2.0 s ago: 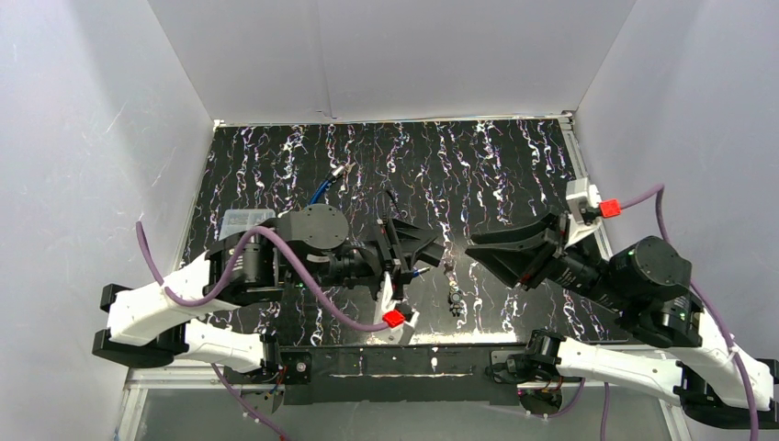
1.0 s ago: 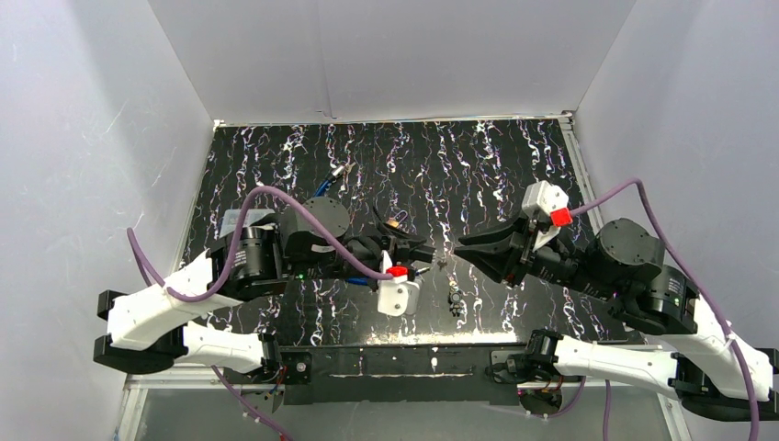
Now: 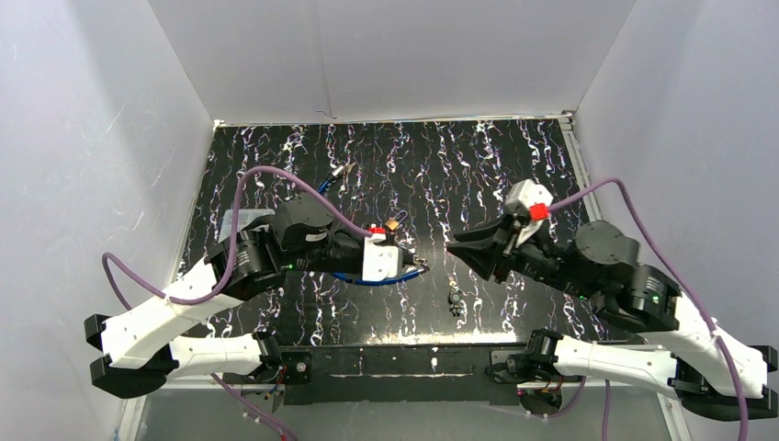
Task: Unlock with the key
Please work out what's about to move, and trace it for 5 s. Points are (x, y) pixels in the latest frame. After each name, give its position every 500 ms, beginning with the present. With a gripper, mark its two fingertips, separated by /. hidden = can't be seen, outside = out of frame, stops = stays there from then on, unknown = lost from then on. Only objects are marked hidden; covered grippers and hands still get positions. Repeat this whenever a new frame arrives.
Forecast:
robot's right gripper: (447, 245)/(452, 235) (431, 259)/(434, 246) (425, 263)/(427, 255) (424, 257)/(425, 252) (423, 253)/(423, 252) (422, 253)/(427, 239) (422, 249)/(427, 233) (419, 252)/(423, 238) (421, 249)/(421, 249) stops

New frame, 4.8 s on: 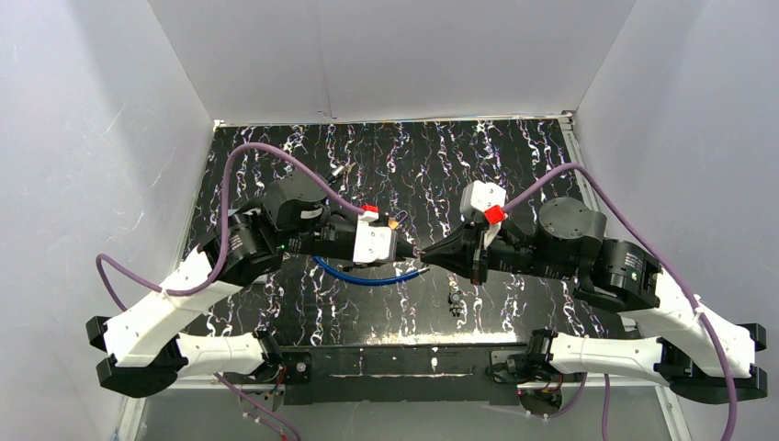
black cable lock: (379, 242) (374, 233) (373, 223) (379, 215) (382, 213) (391, 217) (398, 219) (395, 225) (392, 229) (395, 228) (399, 226)
small silver key: (417, 252) (414, 247) (412, 241) (413, 234) (417, 232) (427, 236) stops
robot's left gripper: (409, 250)/(408, 259) (404, 244)/(403, 253) (401, 225)/(401, 233) (402, 215)/(401, 223) (404, 211)/(404, 218) (418, 217)/(418, 225) (420, 222)/(420, 231) (424, 230)/(424, 240) (422, 209)/(422, 254) (421, 217)/(416, 258) (434, 225)/(430, 244)
robot's right gripper: (420, 252)/(420, 252) (416, 249)/(416, 249) (414, 232)/(414, 232) (414, 228)/(414, 228) (416, 226)/(416, 226) (434, 247)/(446, 220) (449, 242)/(459, 202) (417, 247)/(418, 230) (430, 237)/(430, 233) (439, 238)/(440, 233) (430, 228)/(432, 223)

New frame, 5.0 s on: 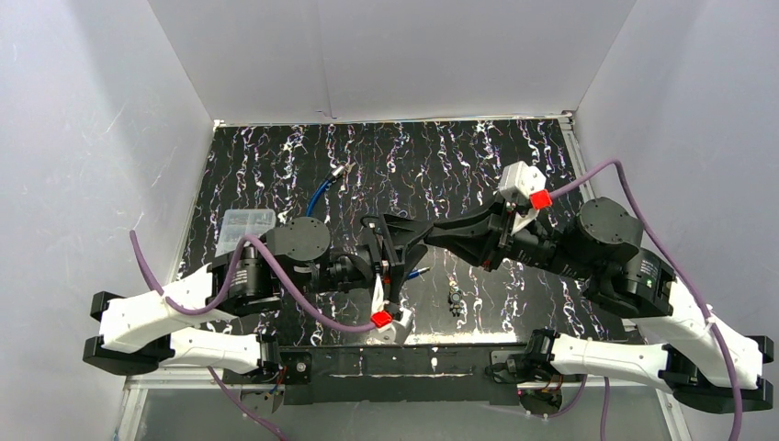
black cable lock: (399, 227) (399, 220) (398, 213) (387, 202) (365, 203) (386, 233) (383, 231) (381, 230) (376, 227) (376, 231) (380, 238)
small silver key: (428, 238) (432, 232) (433, 225) (435, 220) (410, 224) (428, 259) (427, 255) (425, 251) (420, 248) (422, 251) (426, 256)
robot's left gripper: (434, 228)/(430, 247) (431, 218)/(429, 225) (429, 215)/(427, 222) (407, 202)/(405, 208) (385, 209)/(382, 215) (406, 239)/(401, 243) (403, 234)/(399, 239) (403, 235)/(399, 239) (401, 233)/(397, 237) (400, 235)/(396, 238) (404, 241)/(400, 244)
robot's right gripper: (430, 230)/(432, 225) (437, 223)/(439, 219) (439, 225)/(444, 213) (475, 226)/(481, 211) (438, 241)/(443, 223) (434, 250)/(438, 235) (424, 252)/(426, 245) (423, 250)/(423, 249) (419, 248)/(419, 248) (417, 246)/(417, 246) (418, 255)/(420, 245)

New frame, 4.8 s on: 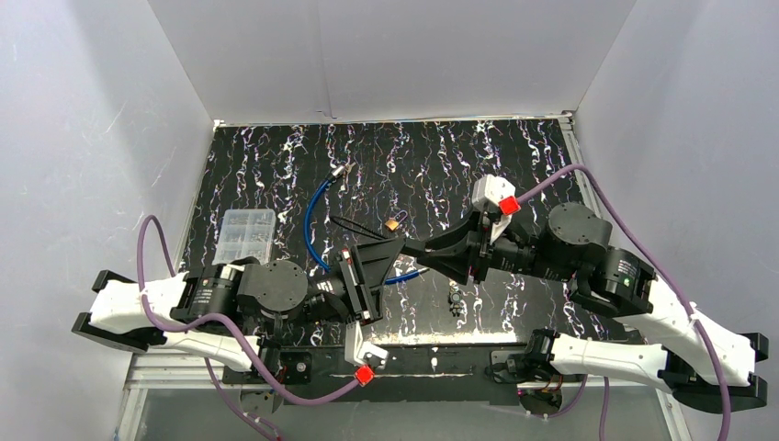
black cable lock: (380, 238) (380, 239) (380, 241) (380, 241) (380, 241) (382, 241) (386, 240) (387, 229) (383, 228) (393, 216) (388, 227)
small silver key: (426, 256) (426, 257) (426, 259) (426, 259) (426, 259) (427, 261) (428, 263) (430, 260) (426, 257) (438, 243) (438, 245)
robot's left gripper: (404, 244)/(400, 247) (404, 244)/(399, 247) (402, 246)/(397, 249) (402, 247)/(397, 250) (402, 247)/(397, 249) (402, 247)/(397, 249) (405, 252)/(401, 252) (405, 243)/(405, 243) (404, 239)/(402, 239) (429, 246)/(407, 257) (435, 215)/(416, 252)
robot's right gripper: (417, 255)/(421, 242) (424, 256)/(425, 252) (421, 262)/(423, 251) (456, 259)/(461, 233) (413, 263)/(414, 252) (416, 258)/(416, 258) (414, 264)/(414, 264) (415, 259)/(415, 259) (413, 256)/(413, 256) (429, 241)/(429, 241) (425, 240)/(425, 240)

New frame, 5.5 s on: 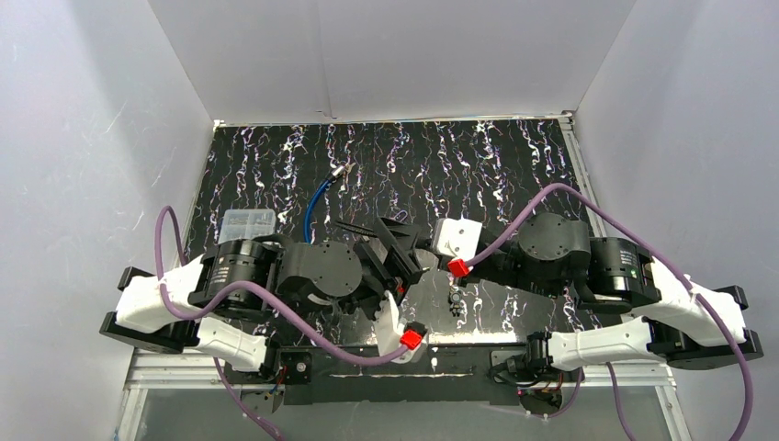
black cable lock: (383, 234) (385, 236) (388, 235) (388, 244) (388, 249) (385, 249) (380, 250) (376, 253) (378, 256) (375, 257) (381, 277)
small silver key: (435, 247) (435, 251) (433, 250) (432, 260) (435, 269) (434, 272) (428, 272) (424, 272) (428, 275) (424, 274) (424, 287)
robot's left gripper: (419, 231)/(404, 264) (423, 226)/(417, 241) (429, 227)/(422, 241) (437, 241)/(429, 252) (437, 251)/(429, 257) (435, 250)/(428, 256) (429, 251)/(422, 256) (426, 258)/(419, 261) (427, 261)/(420, 261) (424, 263)/(418, 263) (412, 271)/(406, 282)
robot's right gripper: (422, 242)/(422, 242) (422, 243)/(422, 243) (425, 245)/(425, 245) (428, 258)/(428, 258) (428, 280)/(430, 265) (456, 276)/(458, 256) (421, 269)/(421, 268) (419, 273)/(419, 273) (446, 273)/(449, 260) (422, 283)/(429, 256) (474, 257)/(491, 235)

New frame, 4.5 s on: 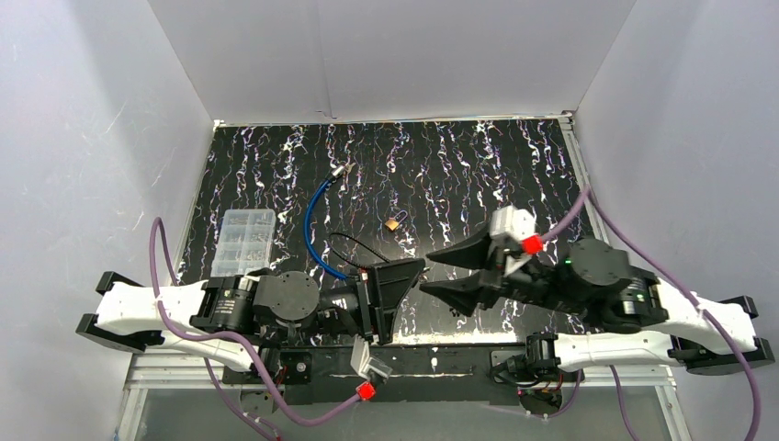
black cable lock: (375, 257) (381, 277) (387, 297) (387, 299) (383, 292) stops
small silver key: (424, 274) (424, 287) (425, 301) stops
bunch of keys with dark charm: (455, 301) (455, 301) (455, 301) (455, 301) (455, 301) (455, 301) (455, 300) (448, 291) (437, 278) stops
robot's left gripper: (424, 263)/(418, 263) (411, 271)/(406, 282) (411, 284)/(409, 296) (418, 288)/(417, 301) (403, 263)/(408, 303) (396, 250)/(409, 290) (397, 243)/(411, 282) (396, 252)/(405, 292) (405, 247)/(415, 288) (422, 251)/(430, 291) (431, 275)/(431, 280)
robot's right gripper: (421, 283)/(428, 256) (474, 257)/(492, 235) (478, 270)/(504, 264) (472, 278)/(499, 279) (444, 284)/(465, 283) (442, 289)/(461, 288) (448, 295)/(455, 295) (440, 270)/(444, 269) (433, 263)/(436, 262) stops

